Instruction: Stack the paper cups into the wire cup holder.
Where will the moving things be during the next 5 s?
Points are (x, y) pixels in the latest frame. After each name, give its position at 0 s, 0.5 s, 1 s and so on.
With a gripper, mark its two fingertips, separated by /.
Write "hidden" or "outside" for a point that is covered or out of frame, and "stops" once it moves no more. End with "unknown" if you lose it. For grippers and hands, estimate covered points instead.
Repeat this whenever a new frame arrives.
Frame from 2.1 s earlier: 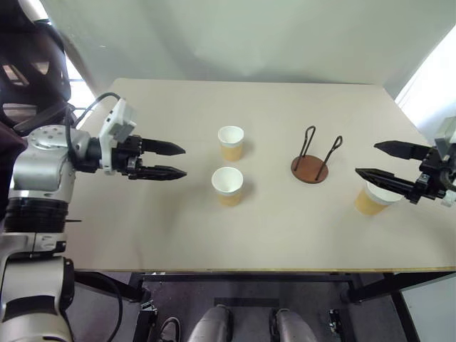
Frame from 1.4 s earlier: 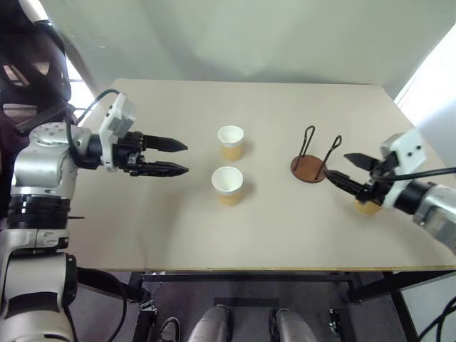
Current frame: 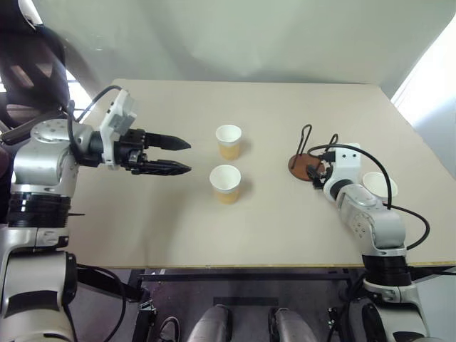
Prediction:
wire cup holder with wooden base: (311, 157) (308, 157) (290, 175) (259, 213) (264, 208) (260, 212) stops
right gripper: (324, 154)/(307, 167) (313, 158)/(306, 162) (295, 175)/(291, 177) (268, 210)/(264, 214) (271, 206)/(269, 211) (268, 211)/(266, 215) (267, 210)/(264, 217) (273, 206)/(267, 223) (297, 202)/(288, 227) (333, 195)/(323, 219) (370, 187)/(358, 211)

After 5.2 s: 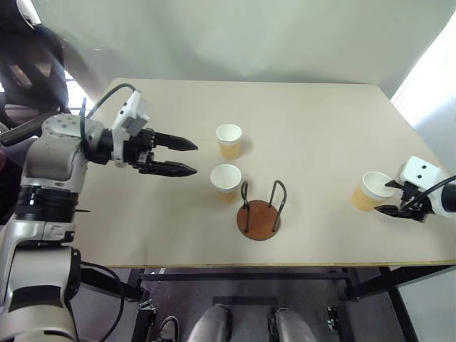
tan and white paper cup: (373, 191) (375, 193) (354, 130) (292, 144) (266, 167) (261, 178) (264, 181) (264, 179) (261, 191) (258, 204) (260, 206)
left gripper: (198, 148)/(198, 172) (194, 150)/(194, 173) (187, 154)/(187, 178) (190, 158)/(188, 182) (187, 165)/(184, 189) (185, 168)/(182, 193) (185, 169)/(182, 194) (185, 169)/(182, 194) (185, 168)/(182, 193) (187, 163)/(185, 187) (207, 171)/(201, 195)
right gripper: (384, 185)/(373, 208) (370, 198)/(365, 206) (341, 145)/(335, 151) (282, 157)/(277, 162) (260, 179)/(254, 185) (256, 190)/(250, 196) (258, 192)/(253, 198) (260, 190)/(255, 196) (256, 182)/(253, 205) (263, 159)/(258, 198) (349, 78)/(326, 123)

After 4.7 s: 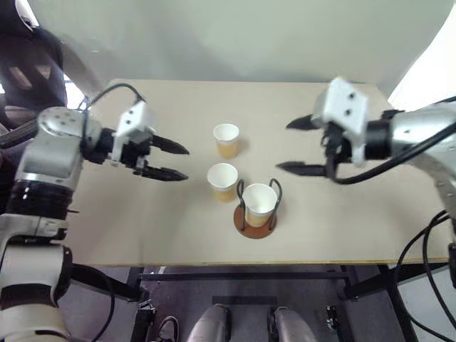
wire cup holder with wooden base: (257, 210) (260, 213) (262, 214) (264, 214) (266, 214) (268, 215) (271, 216) (271, 216) (274, 217) stops
tan and white paper cup: (259, 204) (261, 207) (264, 208) (267, 208) (269, 208) (271, 209) (274, 210) (274, 211) (276, 213) stops
tan and white paper cup: (223, 182) (225, 184) (227, 185) (228, 182) (244, 167) (274, 152) (275, 180) (275, 193) (279, 204) (276, 207) (279, 209)
tan and white paper cup: (227, 141) (229, 141) (231, 141) (233, 140) (235, 141) (236, 143) hidden hidden hidden (242, 143) (244, 143)
left gripper: (190, 153)/(189, 177) (212, 175)/(204, 199) (225, 183)/(214, 204) (231, 186)/(224, 200) (241, 178)/(241, 185) (266, 165)/(267, 173) (266, 191)/(262, 198) (268, 202)/(261, 210) (280, 201)/(263, 212) (322, 144)/(295, 173) (258, 126)/(254, 145)
right gripper: (286, 128)/(275, 166) (355, 80)/(333, 129) (356, 102)/(338, 158) (347, 135)/(333, 191) (351, 134)/(335, 190) (357, 132)/(337, 189) (360, 133)/(334, 190) stops

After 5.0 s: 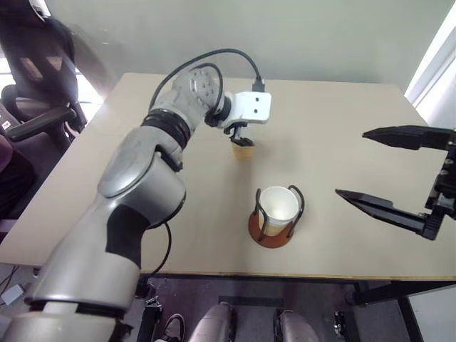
tan and white paper cup: (244, 143) (243, 143) (243, 143) (242, 143) (245, 141) (264, 159) (284, 178) (284, 181) (286, 186) (287, 191) (283, 194)
left gripper: (258, 126)/(254, 145) (248, 134)/(243, 154) (246, 140)/(242, 156) (242, 145)/(240, 153) (243, 147)/(241, 151) (259, 167)/(256, 174) (274, 188)/(271, 197) (276, 191)/(272, 199) (278, 195)/(273, 202) (279, 198)/(275, 205) (286, 194)/(272, 205)
right gripper: (362, 135)/(335, 190) (357, 140)/(332, 195) (354, 144)/(332, 199) (354, 144)/(332, 199) (357, 140)/(335, 196) (364, 138)/(340, 194) (372, 136)/(346, 193) (372, 147)/(345, 205) (373, 158)/(346, 217) (375, 169)/(348, 229) (383, 175)/(356, 234)

